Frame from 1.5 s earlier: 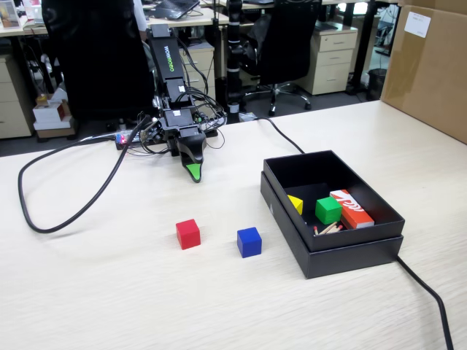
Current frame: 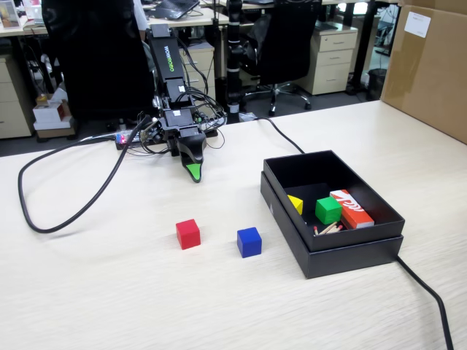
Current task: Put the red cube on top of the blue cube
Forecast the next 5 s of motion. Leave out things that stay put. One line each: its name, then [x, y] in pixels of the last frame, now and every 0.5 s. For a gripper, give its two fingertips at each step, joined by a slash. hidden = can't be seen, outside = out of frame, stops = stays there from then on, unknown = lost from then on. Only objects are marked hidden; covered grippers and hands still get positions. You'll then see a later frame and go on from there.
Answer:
red cube: [188, 234] [188, 234] [188, 234] [188, 234] [188, 234] [188, 234] [188, 234] [188, 234] [188, 233] [189, 225] [203, 217]
black robot gripper: [198, 182]/[200, 163] [196, 181]/[200, 165] [195, 179]/[199, 167] [194, 178]/[200, 168] [193, 180]/[200, 170] [186, 209]/[194, 208] [184, 225]/[191, 231] [185, 232]/[191, 243] [185, 233]/[190, 245] [187, 228]/[190, 238] [201, 221]/[205, 229]

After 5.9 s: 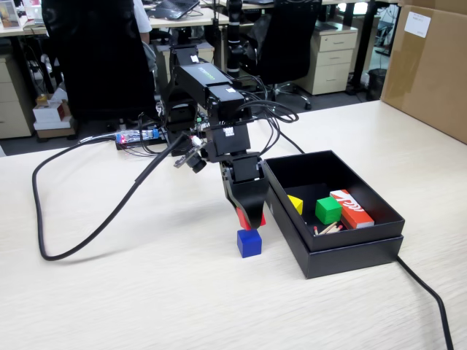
black robot gripper: [248, 219]/[255, 228] [247, 219]/[253, 228] [246, 221]/[252, 229] [245, 222]/[251, 231] [244, 222]/[251, 231] [244, 224]/[250, 233] [244, 225]/[250, 234] [245, 226]/[256, 234] [245, 226]/[259, 233] [244, 209]/[258, 211] [225, 192]/[235, 191]

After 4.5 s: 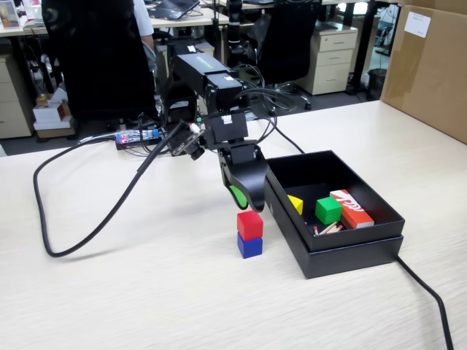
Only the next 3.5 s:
black robot gripper: [244, 209]/[258, 211] [225, 192]/[235, 191] [207, 176]/[212, 170] [199, 171]/[202, 160] [200, 180]/[205, 164] [204, 181]/[208, 160] stops

